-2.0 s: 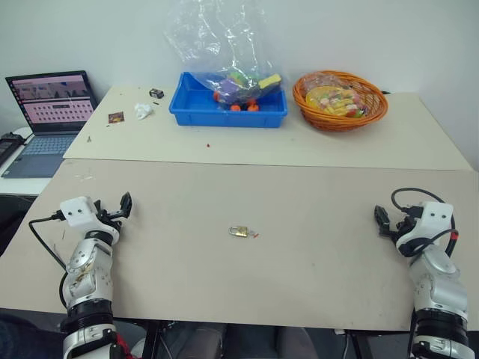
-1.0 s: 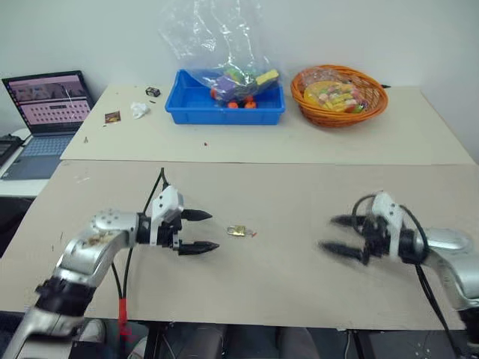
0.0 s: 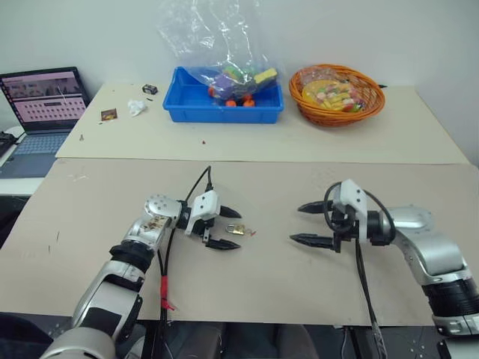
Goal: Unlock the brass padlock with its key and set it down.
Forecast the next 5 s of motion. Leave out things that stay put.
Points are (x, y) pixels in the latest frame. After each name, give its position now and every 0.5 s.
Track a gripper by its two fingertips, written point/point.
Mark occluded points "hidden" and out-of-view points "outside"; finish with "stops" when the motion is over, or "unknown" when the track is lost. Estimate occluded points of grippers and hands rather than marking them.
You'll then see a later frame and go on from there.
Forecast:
brass padlock: (236, 229) (235, 229) (236, 223) (238, 208) (235, 189) (242, 194) (238, 200) stops
small silver key: (249, 231) (248, 231) (248, 224) (251, 207) (250, 185) (259, 192) (254, 198) stops
left gripper: (242, 217)/(241, 247) (241, 220)/(241, 242) (242, 219)/(243, 228) (244, 202)/(244, 213) (242, 180)/(243, 194) (251, 186)/(251, 200) (247, 192)/(245, 205) stops
right gripper: (290, 237)/(297, 209) (289, 228)/(298, 200) (288, 226)/(299, 199) (279, 220)/(291, 195) (265, 206)/(276, 182) (259, 218)/(265, 191) (259, 212)/(263, 185) (247, 209)/(253, 185) (250, 203)/(254, 188) (251, 196)/(253, 194) (248, 197)/(250, 194)

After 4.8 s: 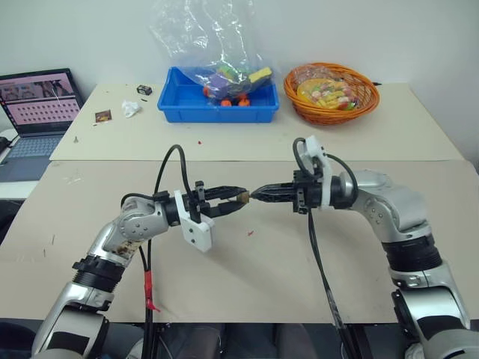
left gripper: (246, 189)/(245, 203) (247, 190)/(245, 203) (247, 191)/(245, 204) (247, 191)/(245, 205) (247, 191)/(245, 205) (247, 191)/(245, 205) (246, 189)/(244, 203) (244, 186)/(242, 203) (238, 174)/(240, 203) (239, 174)/(241, 199) (244, 181)/(244, 194)
right gripper: (250, 196)/(252, 194) (245, 198)/(247, 196) (239, 200)/(242, 197) (237, 200)/(239, 197) (238, 202)/(240, 199) (239, 203)/(241, 199) (239, 202)/(241, 198) (238, 200)/(240, 197) (236, 200)/(239, 197) (239, 200)/(243, 197) (246, 201)/(249, 197)

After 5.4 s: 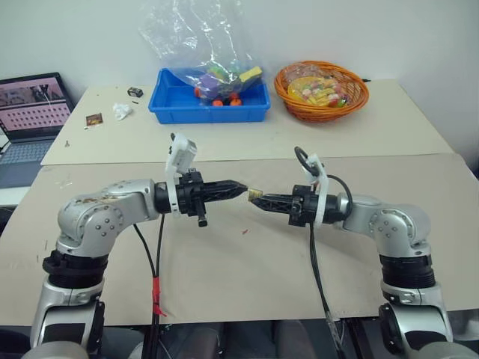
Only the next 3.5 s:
brass padlock: (250, 194) (250, 192) (250, 197) (256, 214) (262, 229) (255, 237) stops
left gripper: (248, 187)/(247, 189) (245, 187)/(245, 190) (245, 188)/(245, 190) (245, 186)/(245, 188) (244, 186)/(243, 188) (236, 217)/(236, 219) (232, 236)/(232, 238) (233, 235)/(233, 237)
right gripper: (251, 201)/(254, 197) (251, 200)/(254, 196) (251, 205)/(254, 201) (258, 222)/(261, 218) (264, 236)/(267, 232) (256, 242)/(259, 238) (268, 241)/(272, 234) (295, 236)/(300, 226)

